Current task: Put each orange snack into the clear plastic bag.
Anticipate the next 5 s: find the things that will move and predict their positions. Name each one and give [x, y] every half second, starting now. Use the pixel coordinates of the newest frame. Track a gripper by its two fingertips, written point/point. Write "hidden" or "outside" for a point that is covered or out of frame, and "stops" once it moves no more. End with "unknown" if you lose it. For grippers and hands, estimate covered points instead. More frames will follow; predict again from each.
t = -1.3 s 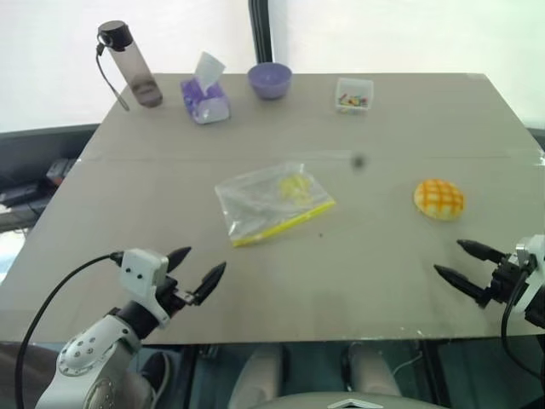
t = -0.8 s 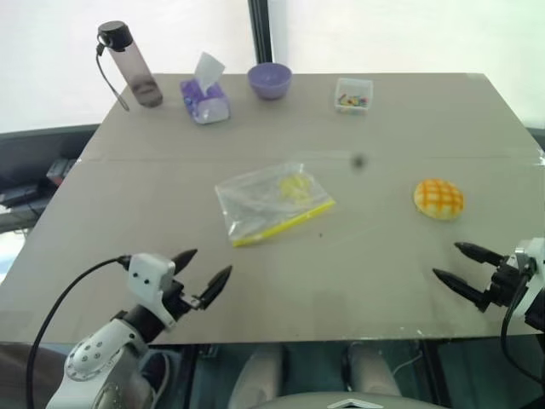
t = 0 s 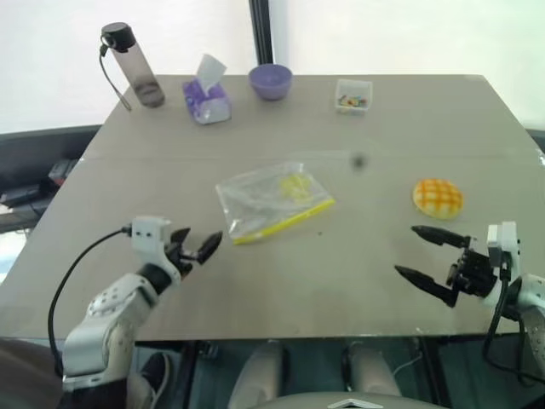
clear zip bag with yellow seal: [271, 203] [295, 208] [320, 213] [340, 217] [338, 217] [336, 216] [333, 216] [321, 179] [310, 150] stops
left gripper: [190, 228]/[222, 231] [229, 224]/[250, 226] [268, 220]/[278, 222] [301, 218]/[302, 220] [299, 221]/[301, 223] [298, 224]/[300, 225] [297, 227]/[299, 228] [292, 194]/[295, 196] [284, 168]/[289, 170] [272, 162]/[290, 179] [284, 167]/[293, 175]
right gripper: [394, 266]/[411, 228] [387, 255]/[405, 218] [380, 245]/[398, 208] [374, 228]/[393, 192] [375, 221]/[387, 196] [377, 214]/[382, 200] [376, 210]/[376, 204] [357, 181]/[358, 177] [341, 158]/[343, 155] [341, 158]/[342, 155] [341, 163]/[343, 160]

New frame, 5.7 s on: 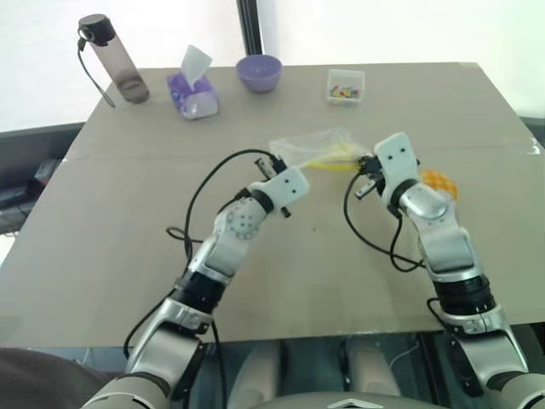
clear zip bag with yellow seal: [319, 152] [328, 154] [329, 160] [329, 157] [329, 153] [331, 153] [332, 153] [334, 154] [341, 159] [349, 165] [351, 170]
round orange bun: [433, 191] [433, 191] [433, 191] [432, 190] [433, 190] [441, 191] [443, 193] [416, 190] [384, 184] [374, 175] [366, 175]
left gripper: [297, 167]/[300, 169] [302, 167]/[305, 169] [314, 171]/[316, 173] [308, 169]/[310, 171] [301, 168]/[303, 170] [302, 167]/[305, 169] [303, 167]/[306, 169] [309, 170]/[311, 171] [318, 174]/[320, 176] [331, 181]/[333, 182] [338, 184]/[340, 185]
right gripper: [356, 162]/[359, 159] [351, 163]/[353, 159] [344, 174]/[359, 159] [356, 173]/[387, 148] [384, 164]/[420, 141] [418, 188]/[451, 173] [430, 192]/[442, 185] [411, 190]/[419, 184] [380, 186]/[389, 177] [371, 179]/[380, 171] [366, 180]/[377, 171]

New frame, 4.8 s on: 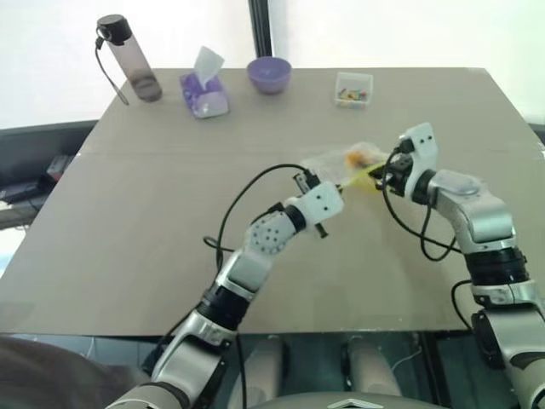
clear zip bag with yellow seal: [351, 168] [351, 172] [352, 171] [354, 170] [370, 162] [368, 164] stops
round orange bun: [368, 170] [364, 182] [365, 180] [366, 177] [373, 165] [369, 167] [365, 169] stops
left gripper: [339, 186]/[341, 187] [336, 181]/[339, 182] [335, 180]/[337, 181] [333, 179]/[336, 181] [330, 160]/[332, 162] [330, 156]/[333, 158] [331, 152]/[334, 154] [336, 147]/[338, 148] stops
right gripper: [368, 174]/[375, 168] [364, 190]/[380, 176] [379, 186]/[390, 175] [393, 182]/[399, 174] [414, 160]/[415, 155] [385, 160]/[389, 144] [357, 160]/[363, 132] [339, 159]/[337, 133] [341, 160]/[341, 134] [344, 159]/[345, 133] [344, 158]/[345, 138]

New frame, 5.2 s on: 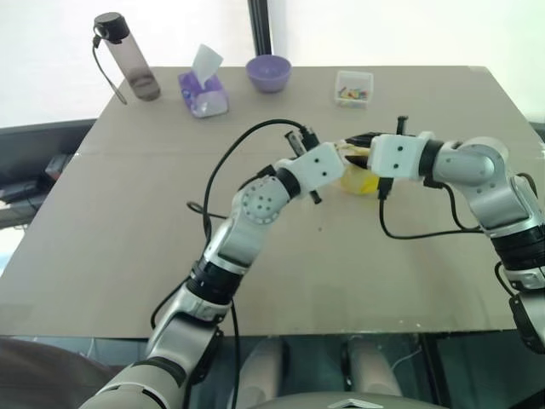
clear zip bag with yellow seal: [365, 166] [365, 167] [365, 167] [365, 167] [352, 158] [352, 157] [357, 160] stops
round orange bun: [362, 172] [362, 172] [362, 172] [362, 173] [348, 167] [347, 166] [353, 167] stops
left gripper: [336, 146]/[338, 147] [336, 147]/[339, 148] [336, 147]/[339, 148] [336, 147]/[339, 148] [313, 142]/[315, 143] [313, 141]/[316, 143] [324, 143]/[326, 145] [333, 144]/[335, 147] stops
right gripper: [344, 157]/[345, 141] [346, 150]/[347, 144] [345, 149]/[346, 143] [344, 148]/[345, 142] [354, 146]/[355, 140] [353, 150]/[354, 139] [347, 158]/[349, 138] [343, 163]/[345, 137] [346, 157]/[347, 141] [347, 152]/[348, 145] [346, 151]/[347, 144]

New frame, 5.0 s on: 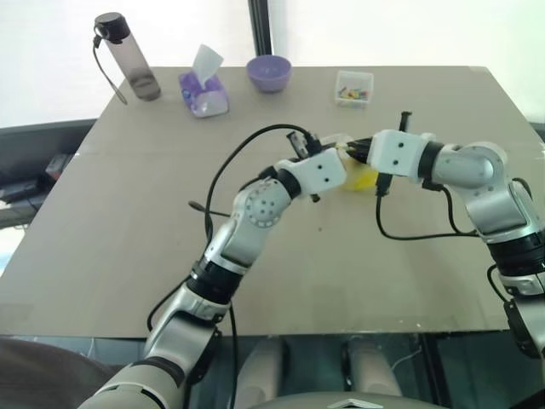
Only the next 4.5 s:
clear zip bag with yellow seal: [360, 162] [361, 162] [361, 162] [359, 163] [358, 165] [355, 165] [355, 165] [339, 80] [346, 160] [349, 192]
round orange bun: [357, 168] [358, 168] [358, 168] [356, 170] [354, 172] [352, 172] [352, 171] [333, 85] [350, 161] [357, 191]
left gripper: [335, 144]/[336, 147] [337, 144]/[339, 147] [336, 144]/[338, 147] [329, 144]/[332, 147] [323, 145]/[325, 147] [313, 144]/[315, 146] [311, 147]/[313, 148] [287, 42]/[292, 51] [286, 168]/[298, 181] [272, 219]/[289, 232]
right gripper: [346, 151]/[347, 144] [343, 160]/[346, 135] [344, 153]/[346, 141] [346, 152]/[347, 143] [348, 151]/[349, 145] [356, 148]/[357, 143] [397, 147]/[398, 141] [404, 63]/[406, 56] [401, 191]/[409, 175] [403, 246]/[416, 229]

